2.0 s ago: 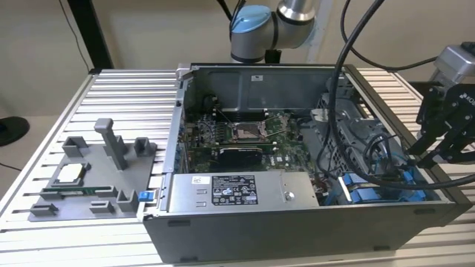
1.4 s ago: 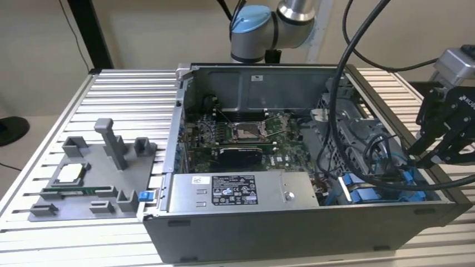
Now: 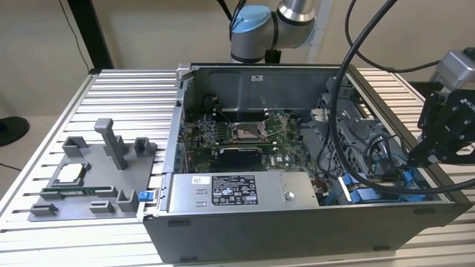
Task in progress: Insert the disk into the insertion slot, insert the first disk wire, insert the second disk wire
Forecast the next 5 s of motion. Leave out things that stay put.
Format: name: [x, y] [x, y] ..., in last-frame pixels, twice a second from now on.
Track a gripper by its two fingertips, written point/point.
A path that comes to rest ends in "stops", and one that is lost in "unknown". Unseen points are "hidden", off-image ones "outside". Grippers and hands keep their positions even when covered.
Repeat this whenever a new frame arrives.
black disk wire: [387, 148] [387, 148] [387, 148] [387, 148] [385, 145] [383, 143] [377, 143] [373, 144] [374, 145] stops
gripper: [408, 135]/[437, 179] [412, 145]/[430, 173] [416, 161]/[416, 161] [416, 160]/[416, 160] [417, 155]/[417, 155] [410, 153]/[410, 153] [398, 154]/[398, 154] [390, 154]/[390, 154] [394, 155]/[394, 155] [395, 158]/[395, 158] [393, 161]/[393, 161]

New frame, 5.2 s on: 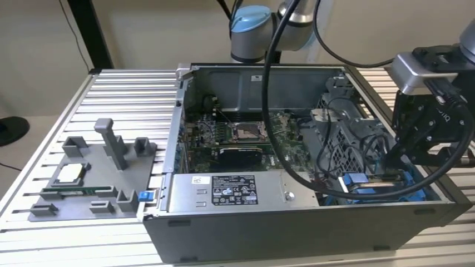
gripper: [392, 161]/[392, 161] [390, 163]/[390, 163] [388, 166]/[388, 166] [388, 167]/[388, 167] stops

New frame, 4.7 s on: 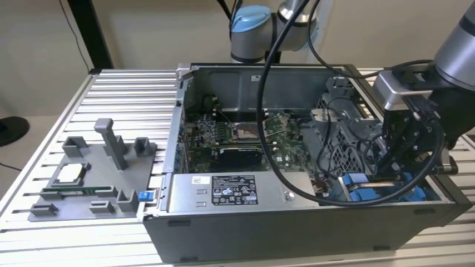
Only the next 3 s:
gripper: [385, 169]/[385, 169] [385, 169]/[385, 169] [384, 170]/[384, 170] [383, 172]/[383, 172] [379, 163]/[388, 180] [375, 147]/[400, 192] [381, 138]/[408, 183]

